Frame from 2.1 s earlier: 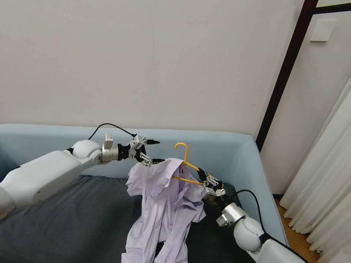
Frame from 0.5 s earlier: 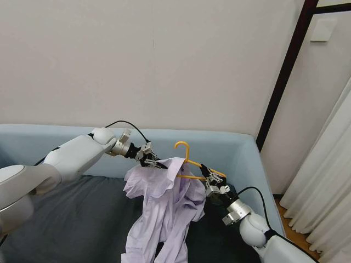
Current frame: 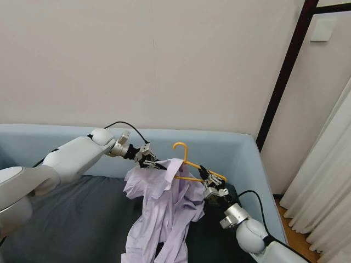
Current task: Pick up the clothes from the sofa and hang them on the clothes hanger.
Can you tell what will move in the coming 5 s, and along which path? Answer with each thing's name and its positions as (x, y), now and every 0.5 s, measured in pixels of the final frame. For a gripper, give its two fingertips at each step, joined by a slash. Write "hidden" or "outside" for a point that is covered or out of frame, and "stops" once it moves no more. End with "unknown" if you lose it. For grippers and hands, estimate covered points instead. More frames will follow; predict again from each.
lavender shirt: (163, 212) (165, 208) (167, 204) (166, 202) (165, 201) (165, 201) (164, 200) (163, 199) (163, 199) (167, 197) (170, 194)
orange clothes hanger: (184, 168) (188, 161) (192, 152) (193, 148) (192, 145) (193, 146) (191, 144) (186, 146) (182, 149) (179, 153) (176, 155)
robot's left gripper: (165, 167)/(165, 168) (169, 161)/(169, 162) (173, 150)/(173, 152) (173, 148)/(173, 149) (173, 146)/(173, 147) (173, 146)/(173, 147) (172, 144)/(172, 145) (165, 146)/(165, 147) (164, 144)/(164, 146) (156, 152)/(156, 153) (156, 147)/(156, 148)
robot's right gripper: (201, 167)/(200, 169) (214, 169)/(202, 178) (212, 198)/(195, 210) (201, 197)/(184, 206) (195, 191)/(179, 199) (187, 191)/(180, 195) (186, 191)/(186, 191) (195, 185)/(195, 185) (205, 176)/(204, 176) (215, 159)/(215, 159) (215, 156)/(215, 156)

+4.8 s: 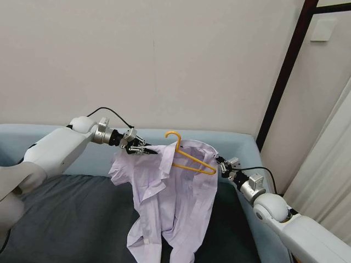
lavender shirt: (170, 195) (171, 192) (171, 193) (180, 192) (190, 185) (192, 178) (192, 169) (194, 165) (197, 165) (203, 165) (204, 165)
orange clothes hanger: (176, 156) (177, 153) (179, 145) (192, 143) (200, 133) (198, 124) (198, 119) (200, 117) (205, 119) (210, 119) (212, 119)
robot's left gripper: (156, 151)/(156, 153) (156, 147)/(156, 148) (162, 142)/(162, 143) (175, 139)/(175, 140) (180, 136)/(180, 138) (177, 126)/(178, 127) (175, 119)/(176, 120) (177, 123)/(178, 124) (183, 124)/(183, 125) (188, 124)/(188, 125) (189, 125)/(189, 127)
robot's right gripper: (216, 157)/(216, 157) (213, 151)/(213, 151) (206, 151)/(206, 151) (203, 150)/(203, 150) (206, 160)/(206, 161) (212, 155)/(208, 160) (237, 140)/(219, 150) (238, 121)/(214, 127) (236, 123)/(220, 127) (233, 125)/(230, 126) (230, 123)/(230, 123)

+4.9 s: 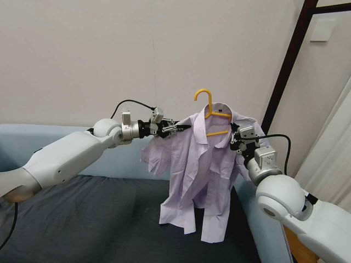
lavender shirt: (203, 165) (207, 164) (203, 163) (199, 162) (209, 172) (220, 183) (227, 188) (230, 189) (230, 182) (240, 164) (250, 161)
orange clothes hanger: (211, 119) (213, 119) (205, 117) (197, 115) (208, 131) (219, 146) (222, 152) (222, 151) (224, 138) (234, 109) (244, 102)
robot's left gripper: (188, 125)/(189, 126) (191, 124)/(191, 125) (185, 121)/(185, 122) (176, 124)/(176, 125) (189, 141)/(189, 143) (196, 146)/(196, 148) (198, 149)/(198, 151) (195, 142)/(195, 147) (177, 117)/(181, 133) (176, 109)/(192, 125) (189, 103)/(209, 115)
robot's right gripper: (232, 124)/(232, 124) (222, 133)/(222, 133) (229, 131)/(218, 136) (248, 113)/(231, 130) (250, 138)/(239, 160) (255, 149)/(247, 165) (247, 160)/(245, 164) (246, 163)/(245, 165) (245, 152)/(244, 153) (253, 120)/(252, 120) (263, 115)/(262, 116)

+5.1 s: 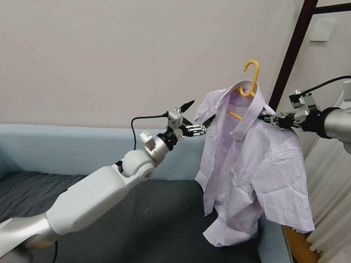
lavender shirt: (252, 161) (252, 161) (249, 160) (245, 158) (239, 153) (235, 150) (243, 158) (246, 163) (245, 165) (262, 178) (253, 172)
orange clothes hanger: (246, 101) (246, 100) (244, 100) (240, 98) (234, 92) (231, 89) (239, 98) (245, 103) (245, 105) (259, 114) (259, 109)
robot's left gripper: (194, 102)/(214, 115) (209, 107)/(221, 115) (214, 113)/(216, 114) (209, 119)/(209, 119) (204, 126)/(204, 126) (191, 122)/(195, 125) (145, 144)/(162, 148) (122, 185)/(144, 186) (123, 191)/(145, 192) stops
robot's right gripper: (263, 115)/(261, 115) (264, 114)/(262, 115) (260, 112)/(258, 112) (258, 113)/(256, 113) (256, 103)/(254, 104) (249, 105)/(247, 105) (264, 114)/(262, 114) (260, 118)/(258, 119) (260, 120)/(259, 120) (283, 129)/(280, 129) (276, 122)/(274, 123)

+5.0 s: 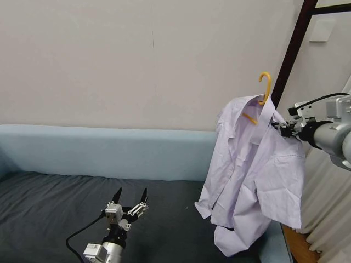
lavender shirt: (253, 172) (270, 151) (286, 131) (300, 115) (304, 120) (300, 110) (300, 102) (295, 103) (288, 106) stops
orange clothes hanger: (259, 109) (283, 89) (307, 68) (330, 53) (339, 54) (318, 41) (319, 30) (315, 31) (310, 39) stops
robot's left gripper: (122, 189)/(144, 189) (121, 190)/(143, 189) (122, 190)/(144, 189) (124, 190)/(145, 189) (123, 190)/(145, 189) (121, 190)/(143, 189) (115, 188)/(138, 187) (111, 183)/(134, 183) (108, 182)/(131, 182) (108, 183)/(131, 183) (108, 186)/(131, 185)
robot's right gripper: (276, 122)/(274, 123) (279, 96)/(278, 96) (318, 66)/(315, 66) (349, 68)/(347, 68) (348, 63)/(346, 64) (333, 43)/(330, 44) (332, 41)/(330, 41) (324, 39)/(321, 39) (316, 49)/(314, 49) (316, 52)/(311, 53) (321, 30)/(298, 35)

